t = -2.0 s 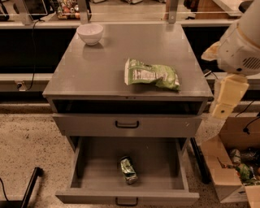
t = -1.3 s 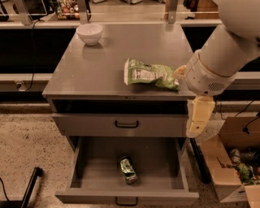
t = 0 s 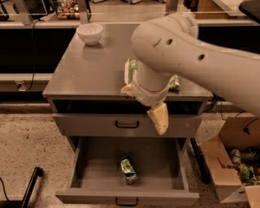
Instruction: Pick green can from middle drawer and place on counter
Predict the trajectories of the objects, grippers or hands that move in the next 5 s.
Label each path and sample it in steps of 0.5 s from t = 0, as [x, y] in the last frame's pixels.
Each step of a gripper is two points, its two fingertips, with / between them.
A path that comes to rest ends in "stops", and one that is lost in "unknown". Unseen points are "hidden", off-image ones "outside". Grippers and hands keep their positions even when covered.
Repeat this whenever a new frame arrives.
robot gripper with yellow fingers: [121, 91]/[161, 134] [111, 100]/[158, 134] [105, 108]/[156, 133] [100, 131]/[154, 135] [101, 133]/[155, 135] [100, 134]/[153, 136] [100, 136]/[152, 137] [103, 143]/[153, 143] [108, 157]/[155, 154] [111, 169]/[155, 163] [113, 177]/[153, 169]

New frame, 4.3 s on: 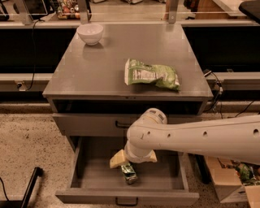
green can: [128, 170] [128, 170] [128, 170] [128, 170] [128, 170] [128, 170] [128, 170] [129, 168] [126, 165] [127, 155] [126, 145]
robot gripper with yellow fingers: [111, 167]/[156, 161] [112, 174]/[154, 167] [112, 177]/[151, 169] [112, 178]/[148, 169] [111, 180]/[145, 170] [116, 177]/[141, 170] [121, 175]/[136, 171] [122, 173]/[135, 169] [119, 168]/[129, 167] [119, 156]/[128, 158] [117, 147]/[128, 149]

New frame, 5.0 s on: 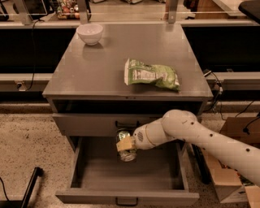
green can: [126, 145] [122, 145] [119, 145] [114, 139] [108, 119] [98, 98] [90, 79] [93, 70] [97, 67] [99, 68] [100, 69]
robot gripper with yellow fingers: [117, 147]/[128, 149] [114, 148]/[126, 148] [111, 149]/[124, 147] [106, 143]/[121, 140] [100, 124]/[116, 119] [90, 103]/[107, 97] [81, 84]/[99, 77] [84, 74]/[103, 69] [87, 70]/[107, 66] [89, 71]/[109, 68] [89, 72]/[110, 69]

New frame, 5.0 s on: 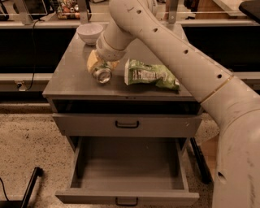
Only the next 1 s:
robot gripper with yellow fingers: [89, 72]/[110, 69] [84, 71]/[114, 69] [74, 67]/[123, 67]

